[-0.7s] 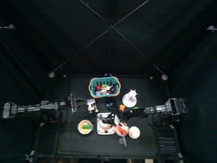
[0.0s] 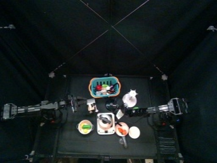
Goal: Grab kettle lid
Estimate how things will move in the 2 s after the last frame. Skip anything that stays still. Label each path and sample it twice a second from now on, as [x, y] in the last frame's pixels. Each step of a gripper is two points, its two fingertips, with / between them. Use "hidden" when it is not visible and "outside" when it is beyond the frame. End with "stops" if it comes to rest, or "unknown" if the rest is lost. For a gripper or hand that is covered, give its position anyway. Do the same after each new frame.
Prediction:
robot's right gripper: [112, 118]/[115, 113] [120, 150]/[122, 145] [122, 143]/[125, 138] stops

